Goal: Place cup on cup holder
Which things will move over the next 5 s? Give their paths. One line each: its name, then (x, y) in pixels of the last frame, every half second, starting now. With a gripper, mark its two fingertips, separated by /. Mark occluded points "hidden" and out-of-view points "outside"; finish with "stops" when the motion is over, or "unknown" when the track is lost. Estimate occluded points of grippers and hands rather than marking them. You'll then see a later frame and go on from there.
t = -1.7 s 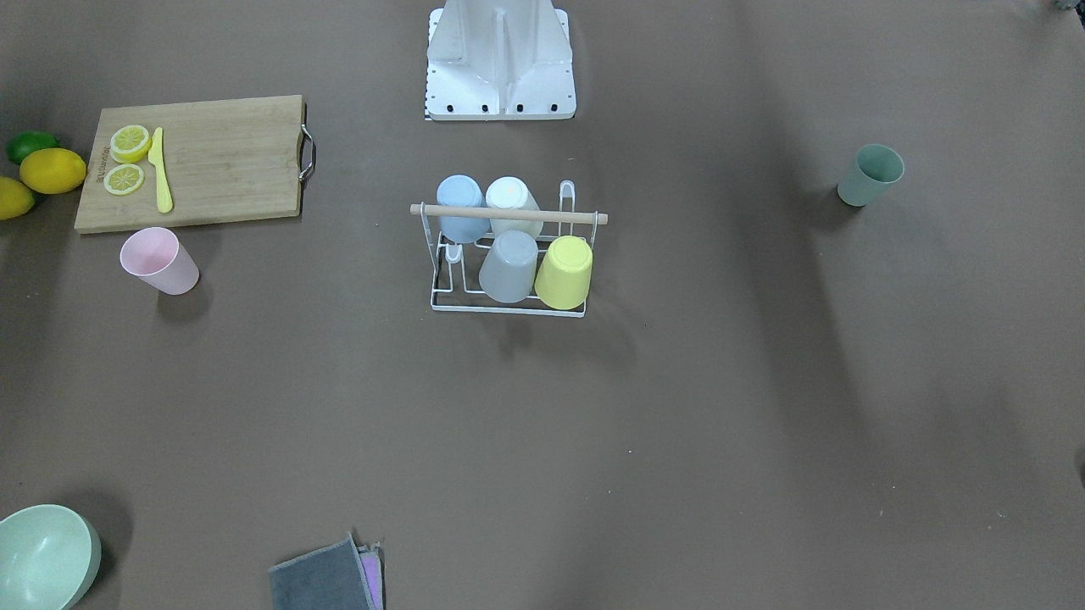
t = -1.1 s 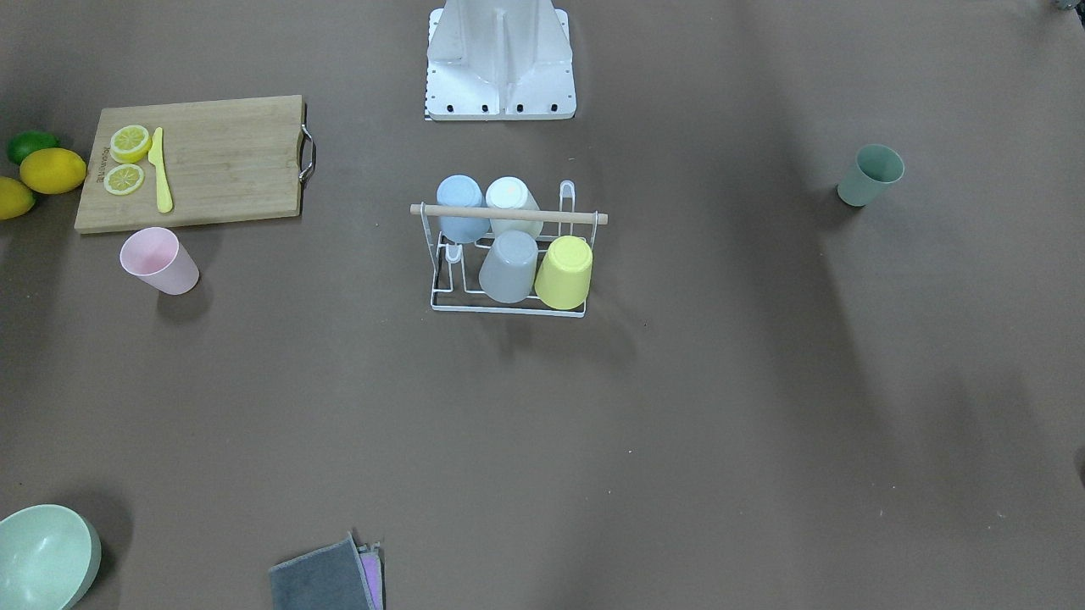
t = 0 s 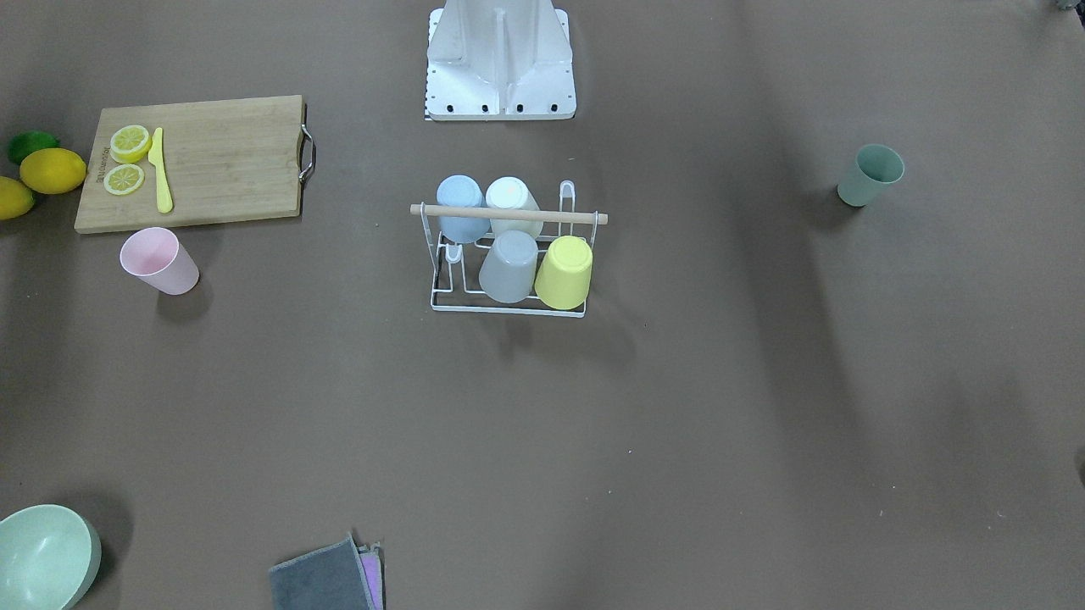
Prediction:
robot's left gripper: outside outside outside outside outside outside (1070, 349)/(996, 377) (987, 336)/(913, 348) (949, 307)/(878, 305) (918, 270)/(854, 264) (908, 239)/(846, 232)
robot's right gripper: outside outside outside (23, 319)/outside (62, 336)/outside (122, 323)/(53, 321) (185, 305)/(120, 307) (195, 300)/(131, 303) (191, 298)/(128, 300) (194, 291)/(132, 294) (199, 284)/(140, 288)

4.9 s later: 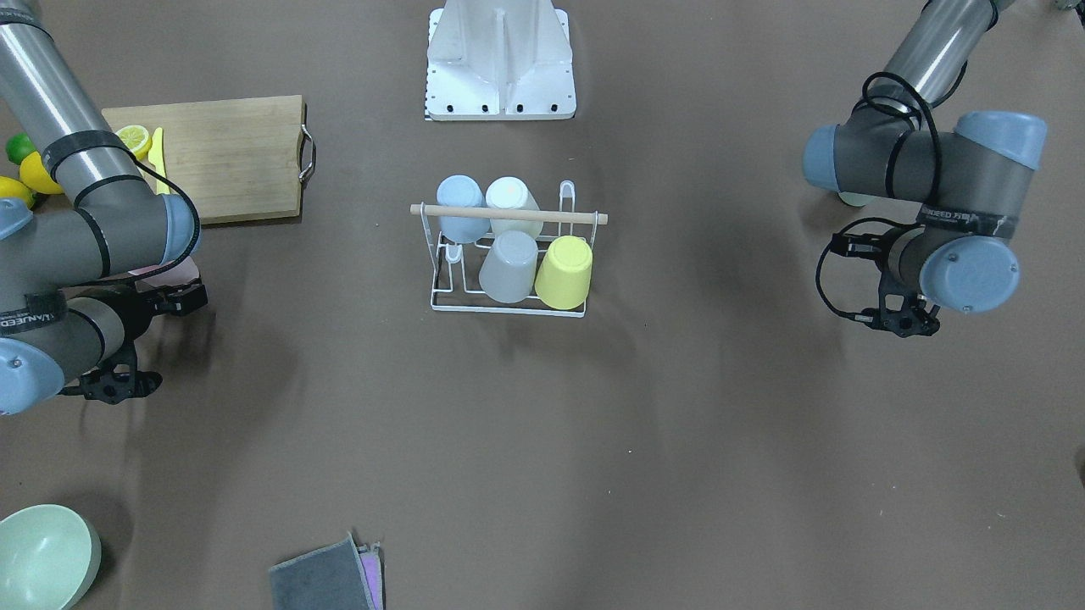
pink cup: (159, 261) (159, 261) (159, 261) (159, 261) hidden hidden (91, 277) (50, 293) (58, 312) (71, 315) (80, 308)
robot's left gripper: (909, 246)/(847, 240) (899, 220)/(839, 212) (895, 205)/(837, 195) (899, 198)/(842, 186) (895, 200)/(839, 187) (897, 201)/(842, 187) (891, 198)/(837, 184) (890, 192)/(837, 177) (891, 185)/(842, 172) (884, 182)/(844, 172) (893, 197)/(851, 188)
robot's right gripper: (199, 287)/(138, 290) (200, 278)/(141, 282) (202, 273)/(144, 277) (196, 268)/(145, 270) (192, 267)/(147, 269) (179, 278)/(133, 279) (132, 295)/(85, 298) (87, 306)/(39, 315) (92, 324)/(47, 342) (106, 327)/(71, 353) (112, 308)/(88, 341)

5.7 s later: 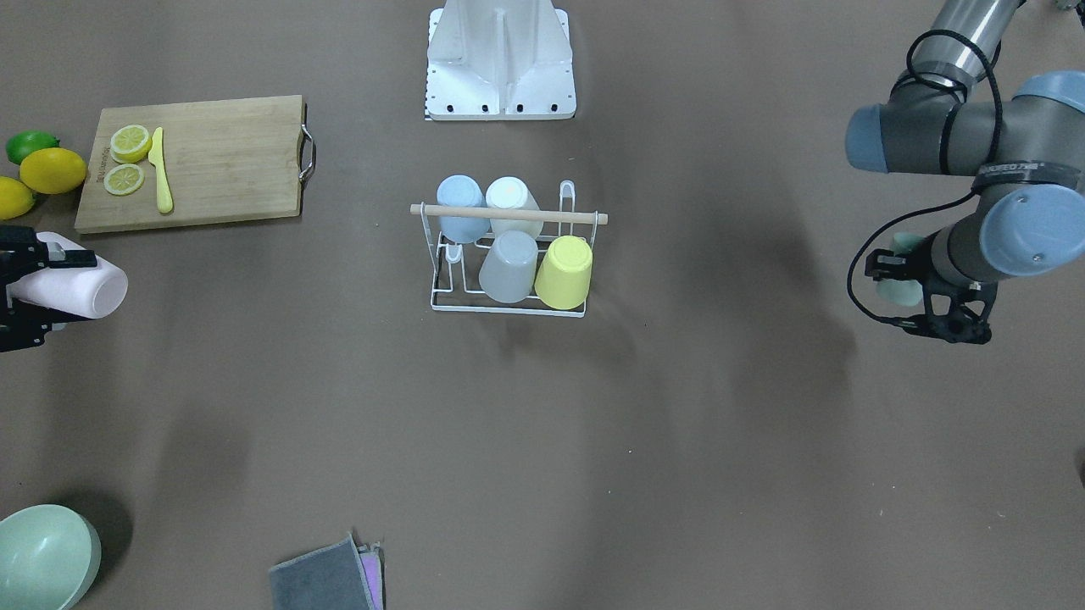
pink cup: (71, 280) (88, 257) (112, 236) (150, 219) (194, 215) (227, 217) (250, 223) (270, 218) (301, 213) (335, 207) (364, 202)
green cup: (907, 269) (973, 345) (1022, 401) (1005, 401) (881, 338) (755, 274) (627, 208) (607, 184) (600, 174) (593, 168) (588, 165)
robot's left gripper: (926, 278)/(878, 272) (984, 359)/(931, 358) (1046, 419)/(988, 420) (1055, 438)/(1000, 431) (947, 391)/(896, 364) (745, 301)/(693, 265) (638, 239)/(588, 204) (630, 219)/(584, 188) (614, 195)/(572, 167) (607, 186)/(565, 159) (609, 193)/(566, 168)
robot's right gripper: (97, 265)/(98, 312) (89, 230)/(104, 288) (124, 198)/(156, 260) (151, 179)/(194, 243) (197, 174)/(246, 236) (212, 177)/(261, 235) (239, 186)/(285, 240) (262, 177)/(309, 230) (279, 173)/(325, 224) (307, 172)/(353, 220) (359, 162)/(406, 206)

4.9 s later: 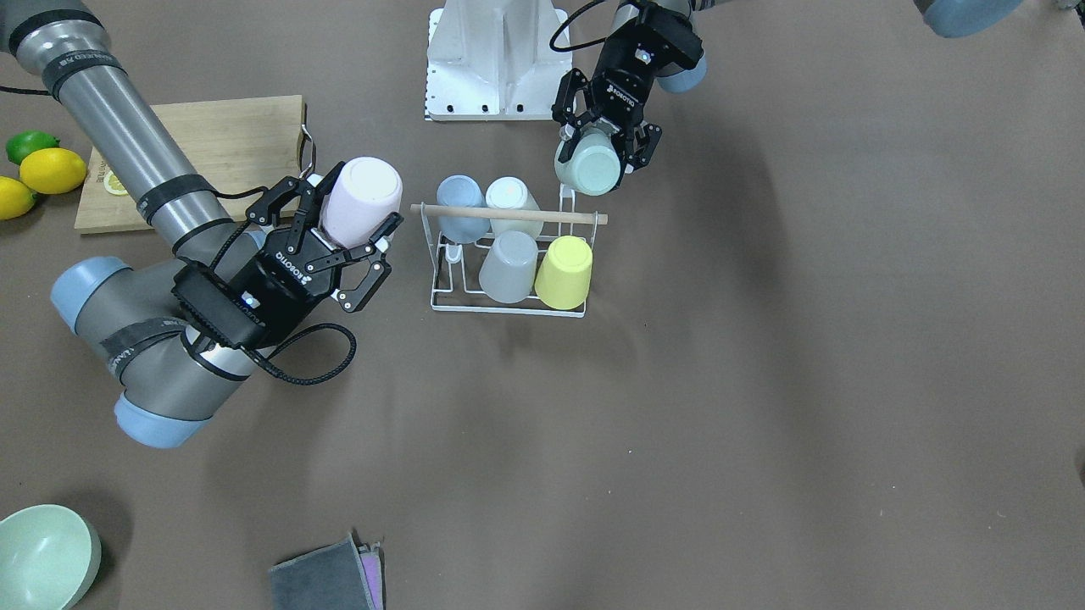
pink cup: (359, 203) (376, 200) (392, 197) (402, 195) (406, 195) (418, 194) (430, 192) (439, 193) (439, 196) (442, 197) (450, 195)
green cup: (588, 163) (586, 171) (584, 179) (580, 191) (573, 207) stops
robot's left gripper: (609, 191)/(566, 166) (608, 197)/(565, 173) (604, 208)/(561, 186) (606, 214)/(563, 193) (616, 216)/(569, 194) (625, 212)/(566, 185) (669, 228)/(604, 195) (734, 289)/(662, 256) (816, 362)/(742, 342) (915, 403)/(845, 391) (979, 402)/(916, 395)
robot's right gripper: (349, 165)/(395, 210) (377, 155)/(423, 197) (387, 157)/(433, 197) (384, 163)/(428, 203) (392, 160)/(433, 198) (397, 161)/(436, 199) (418, 156)/(458, 192) (432, 159)/(473, 195) stops

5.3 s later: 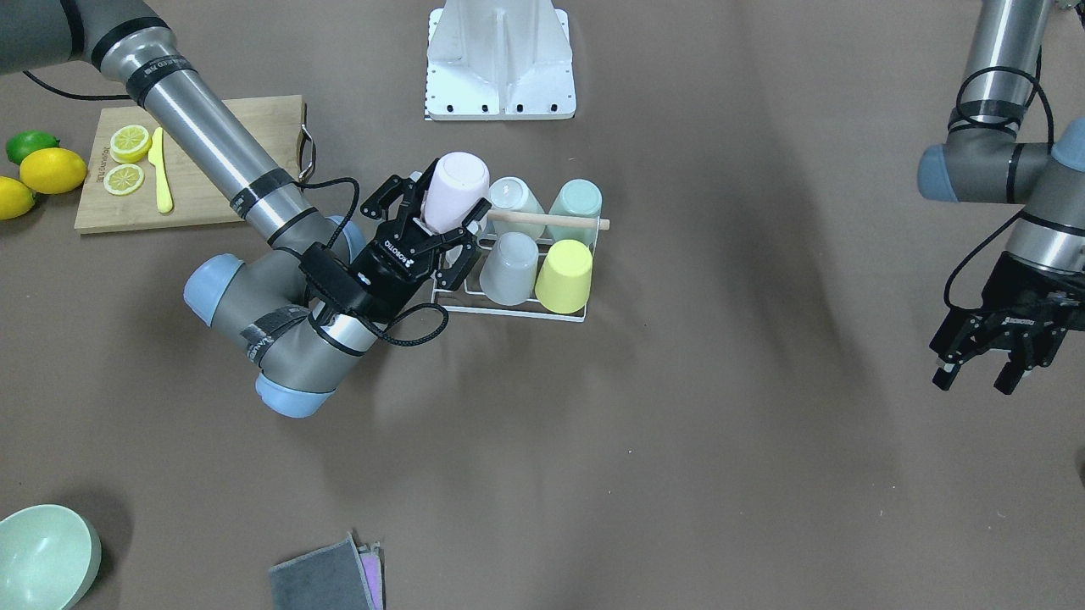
pink cup: (454, 193) (457, 192) (456, 196) (454, 201) (453, 208) (454, 240) (454, 272) stops
robot's left gripper: (999, 394)/(939, 390) (1026, 366)/(968, 365) (1083, 339)/(1022, 339) outside outside outside outside outside outside outside outside/(1083, 236)
robot's right gripper: (443, 161)/(484, 197) (447, 159)/(487, 194) (445, 159)/(486, 195) (439, 164)/(479, 200) (437, 164)/(481, 203) (426, 163)/(482, 213) (362, 187)/(417, 244) (284, 193)/(336, 262) (220, 187)/(263, 263) (153, 184)/(171, 258) (81, 196)/(77, 255)

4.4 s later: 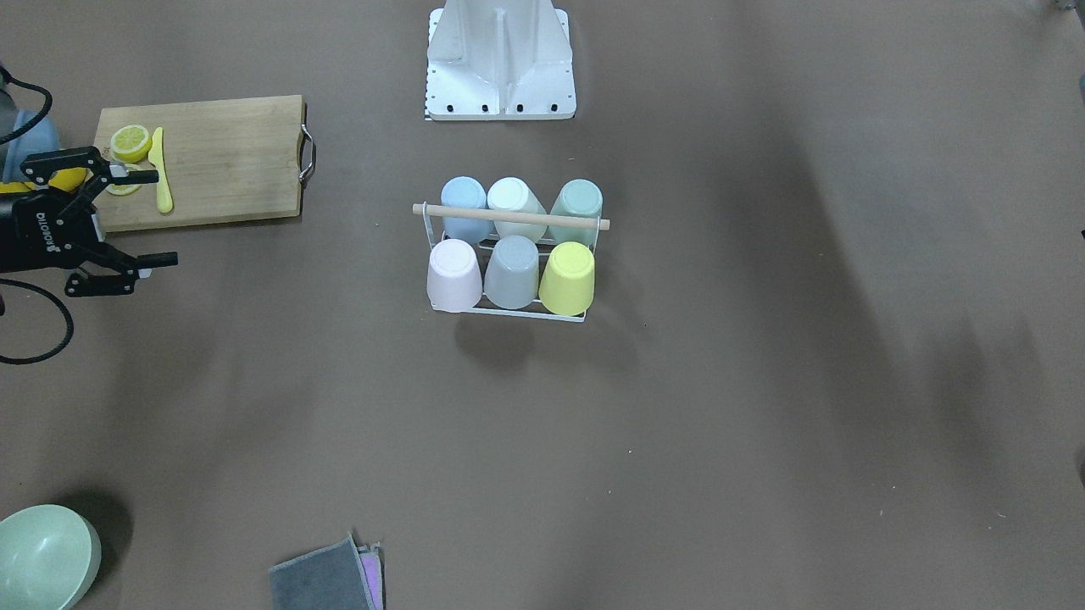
robot's right gripper: (161, 181)/(182, 257) (87, 197)/(85, 257) (52, 187)/(38, 230) (22, 177)/outside outside outside outside outside outside outside outside

